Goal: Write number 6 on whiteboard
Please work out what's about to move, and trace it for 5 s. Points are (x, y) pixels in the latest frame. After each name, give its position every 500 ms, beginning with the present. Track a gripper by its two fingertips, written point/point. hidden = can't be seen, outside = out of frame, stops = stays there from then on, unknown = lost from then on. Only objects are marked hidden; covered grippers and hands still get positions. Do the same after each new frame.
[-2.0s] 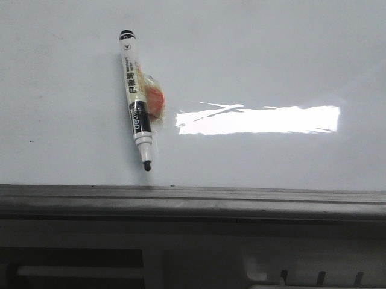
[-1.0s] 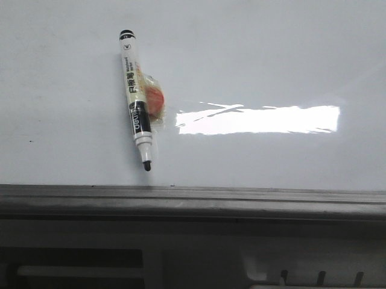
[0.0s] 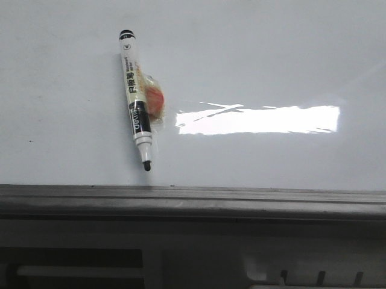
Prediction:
whiteboard marker with taped red magnet: (137, 99) (137, 99) (137, 99) (137, 99) (137, 99) (137, 99) (138, 100) (152, 98) (164, 98) (165, 93) (163, 100)
left gripper: outside outside outside outside outside (110, 79)/(75, 107) (148, 119)/(112, 138) (160, 140)/(139, 141) (121, 163)/(121, 132) (127, 152)/(127, 123) (124, 160)/(124, 129)
right gripper: outside outside outside outside outside outside outside outside outside (206, 75)/(214, 51) (148, 89)/(160, 72)

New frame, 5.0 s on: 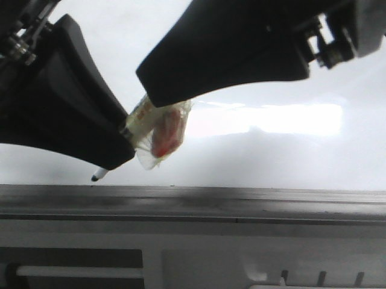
whiteboard marker with taped red magnet: (163, 100) (223, 58) (283, 17) (308, 0) (290, 5) (275, 43) (283, 106) (296, 76) (280, 62) (267, 18) (270, 36)
left gripper: (124, 160)/(124, 129) outside outside outside outside outside outside outside outside outside (65, 135)/(77, 90)
right gripper: (148, 89)/(160, 72) outside outside outside outside (288, 31)/(285, 19) (294, 93)/(293, 74) (308, 60)/(306, 43) (292, 55)/(289, 39) outside (308, 30)/(286, 6)

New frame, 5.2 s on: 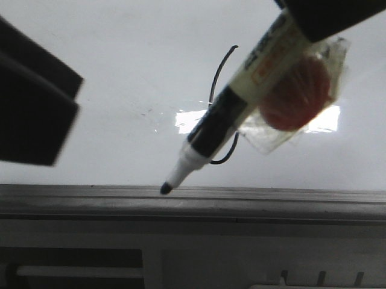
whiteboard marker with taped red magnet: (274, 60) (238, 90) (255, 119) (271, 148) (264, 140) (232, 105) (173, 66) (149, 74) (141, 72) (141, 77) (142, 80)
left gripper: (65, 135)/(77, 90) (241, 265)/(178, 157) (256, 268)/(194, 173) (271, 270)/(211, 189) (261, 252)/(208, 185) (234, 194)/(192, 156) (189, 114)/(161, 113) (167, 110)/(140, 110) (160, 105)/(133, 106) (163, 90)/(129, 97) (174, 72)/(115, 88)
right gripper: (308, 30)/(286, 6) (274, 54)/(238, 15) (289, 84)/(249, 41) (305, 114)/(260, 66) (302, 117)/(256, 65) (311, 126)/(255, 63) outside outside outside outside outside

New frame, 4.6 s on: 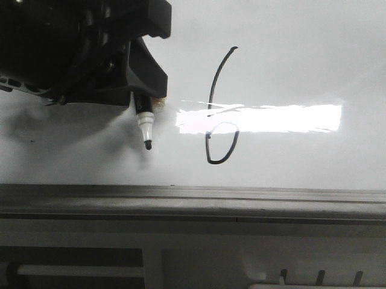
left gripper: (164, 86)/(128, 95) (177, 69)/(111, 86) outside outside outside outside outside outside outside outside outside

